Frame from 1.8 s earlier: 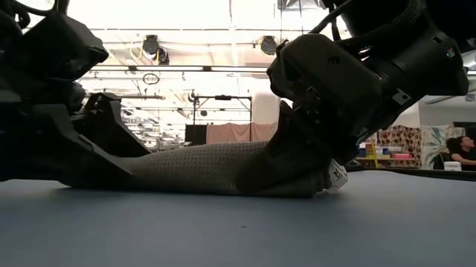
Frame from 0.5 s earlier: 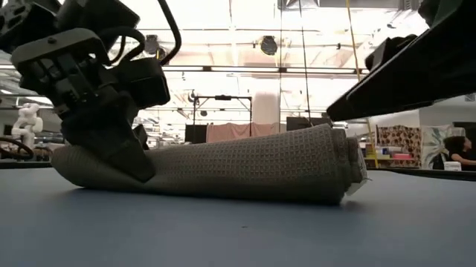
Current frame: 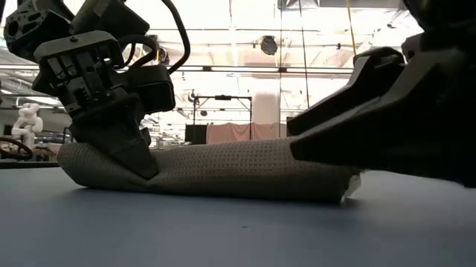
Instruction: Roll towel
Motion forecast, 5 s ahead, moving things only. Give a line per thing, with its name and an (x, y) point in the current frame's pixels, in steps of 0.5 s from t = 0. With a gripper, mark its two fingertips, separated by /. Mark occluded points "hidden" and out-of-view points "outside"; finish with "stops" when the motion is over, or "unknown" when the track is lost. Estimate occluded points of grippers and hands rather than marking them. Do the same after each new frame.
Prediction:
grey waffle-weave towel: (211, 169) (208, 171) (210, 173) (218, 168) (221, 167) (219, 168) (228, 168) (242, 167) (238, 168) (242, 169) (247, 170)
robot's left gripper: (148, 189)/(146, 184) (149, 189)/(147, 184) (158, 187)/(157, 182) (184, 149)/(181, 134) (154, 114)/(133, 114) (156, 159)/(144, 166) (141, 165)/(139, 159) (160, 160)/(159, 155) (160, 159)/(160, 154) (179, 155)/(179, 145) (164, 99)/(148, 92)
robot's right gripper: (293, 146)/(289, 128) (270, 159)/(274, 138) (272, 192)/(283, 176) (281, 195)/(287, 192) (289, 205)/(293, 202) (288, 211)/(291, 207) (352, 216)/(329, 195) (407, 50)/(358, 67) (308, 153)/(308, 146) (304, 191)/(308, 190) (308, 200)/(310, 199)

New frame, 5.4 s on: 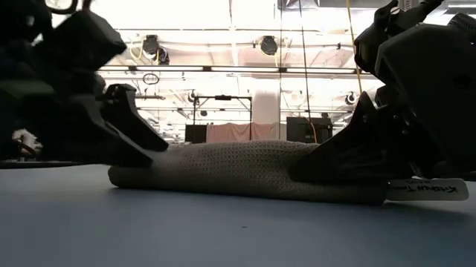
grey waffle-weave towel: (250, 171) (248, 171) (246, 171) (244, 172) (247, 171) (252, 169) (253, 166) (255, 167) (261, 168) (266, 168) (271, 169)
robot's left gripper: (164, 145)/(149, 159) (176, 179)/(165, 189) (163, 160)/(145, 165) (174, 147)/(152, 158) (168, 174)/(155, 175) (157, 181)/(155, 178) (161, 179)/(158, 174) (162, 179)/(160, 174) (185, 155)/(178, 141) (162, 117)/(134, 117) (175, 149)/(151, 164)
robot's right gripper: (308, 201)/(311, 200) (309, 202)/(311, 201) (313, 211)/(314, 208) (313, 212)/(314, 209) (314, 212)/(315, 209) (406, 143)/(358, 118) (323, 139)/(308, 111) (313, 180)/(306, 162) (325, 195)/(324, 193) (336, 211)/(337, 210) (337, 214)/(337, 212)

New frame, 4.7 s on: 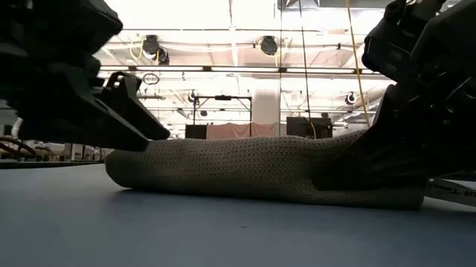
grey waffle-weave towel: (266, 168) (274, 169) (281, 169) (289, 166) (290, 168) (290, 171) (293, 171) (296, 171) (297, 171) (307, 163) (307, 164)
robot's left gripper: (164, 133)/(141, 141) (177, 155)/(154, 171) (180, 170)/(178, 168) (190, 164)/(190, 162) (189, 166)/(189, 164) (200, 161)/(199, 156) (217, 92)/(204, 76) (196, 144)/(175, 160) (206, 174)/(194, 178) (183, 174)/(180, 168) (189, 172)/(188, 166)
robot's right gripper: (337, 212)/(337, 211) (337, 214)/(337, 212) (357, 192)/(348, 183) (467, 67)/(391, 60) (352, 143)/(343, 118) (340, 190)/(341, 168) (349, 201)/(352, 191) (348, 199)/(350, 193) (349, 198)/(351, 191) (445, 121)/(406, 110) (394, 137)/(363, 110)

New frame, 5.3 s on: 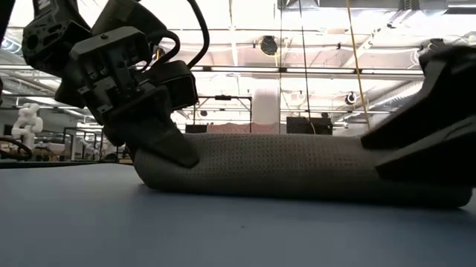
grey waffle-weave towel: (305, 167) (296, 171) (299, 172) (301, 173) (308, 174) (314, 173) (312, 172) (309, 170) (307, 171) (314, 168) (314, 169)
robot's left gripper: (190, 174)/(188, 167) (204, 168)/(200, 155) (199, 105)/(182, 95) (202, 137)/(192, 145) (203, 173)/(192, 178) (200, 177)/(199, 175) (200, 174)/(198, 167) (204, 172)/(203, 164) (210, 171)/(208, 164) (232, 113)/(229, 95) (226, 138)/(222, 139)
robot's right gripper: (377, 166)/(362, 141) (374, 195)/(372, 182) (375, 196)/(375, 190) (374, 195)/(373, 190) (373, 195)/(372, 190) (417, 150)/(393, 139) (444, 167)/(392, 127) (376, 160)/(360, 134) (369, 186)/(367, 173) (375, 196)/(373, 186) (375, 197)/(373, 188)

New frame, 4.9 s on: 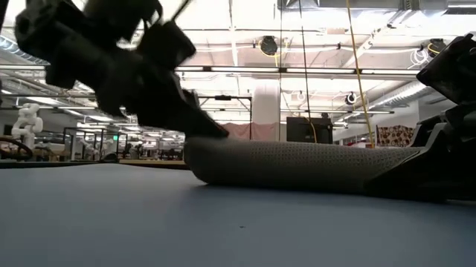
grey waffle-weave towel: (314, 168) (314, 169) (318, 170) (323, 169) (325, 168) (324, 173) (323, 173) (323, 173) (323, 174) (324, 171) (322, 176)
robot's left gripper: (226, 129)/(220, 127) (226, 167)/(221, 166) (223, 174)/(215, 165) (220, 175)/(212, 163) (220, 176)/(212, 163) (220, 175)/(211, 164) (229, 79)/(215, 56) (274, 124)/(270, 119) (247, 125)/(247, 125) (277, 127)/(277, 127) (273, 153)/(273, 153)
robot's right gripper: (375, 197)/(373, 187) (376, 197)/(373, 188) (381, 199)/(377, 190) (388, 148)/(373, 148) (347, 87)/(350, 100) (331, 160)/(332, 160) (334, 180)/(334, 180) (334, 180)/(334, 180) (339, 181)/(339, 181) (305, 119)/(305, 119) (293, 167)/(293, 167)

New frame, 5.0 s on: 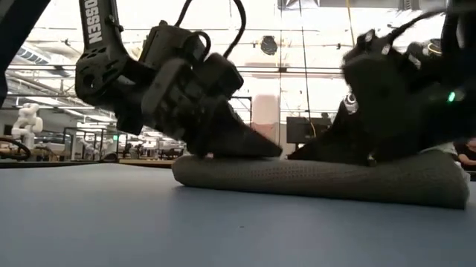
robot's left gripper: (273, 153)/(273, 153) (258, 44)/(257, 43) (216, 87)/(216, 86) (167, 106)/(167, 106) (164, 103)/(163, 103) (160, 97)/(160, 97) (158, 101)/(158, 101) (151, 95)/(151, 95) (148, 89)/(148, 89) (143, 87)/(143, 87) (138, 91)/(138, 91)
robot's right gripper: (293, 167)/(293, 167) (313, 53)/(313, 53) (372, 87)/(372, 87) (373, 100)/(373, 100) (384, 91)/(384, 91) (389, 75)/(389, 75) (396, 60)/(396, 60) (392, 51)/(392, 51) (381, 60)/(381, 60) (376, 63)/(376, 63) (376, 63)/(376, 63)

